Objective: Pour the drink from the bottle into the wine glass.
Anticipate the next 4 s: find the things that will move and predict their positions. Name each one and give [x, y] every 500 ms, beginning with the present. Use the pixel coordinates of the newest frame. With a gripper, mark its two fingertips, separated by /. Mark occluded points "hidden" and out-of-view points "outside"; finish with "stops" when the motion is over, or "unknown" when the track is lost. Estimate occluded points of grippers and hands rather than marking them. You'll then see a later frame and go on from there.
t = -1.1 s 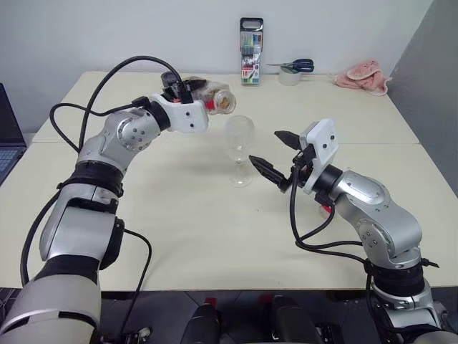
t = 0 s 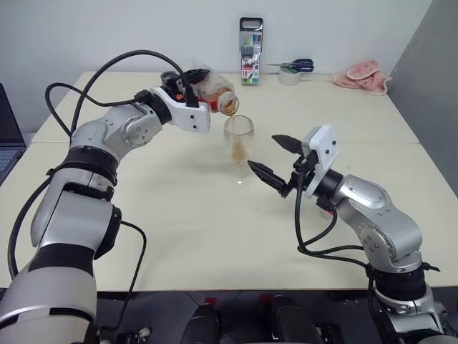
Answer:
clear bottle with red label: [208, 86] [208, 85] [208, 82] [208, 78] [201, 80] [185, 84] [169, 89] [145, 143] [139, 156]
left gripper: [210, 71]/[200, 97] [209, 69]/[199, 95] [209, 66]/[199, 92] [210, 62]/[200, 88] [202, 68]/[197, 90] [180, 81]/[189, 92] [157, 93]/[182, 95] [134, 144]/[159, 145] [127, 157]/[156, 162]
right gripper: [271, 136]/[248, 161] [274, 140]/[250, 163] [276, 141]/[251, 164] [275, 141]/[251, 164] [271, 142]/[247, 167] [262, 145]/[240, 174] [253, 148]/[233, 181] [243, 147]/[224, 182] [239, 151]/[222, 186]

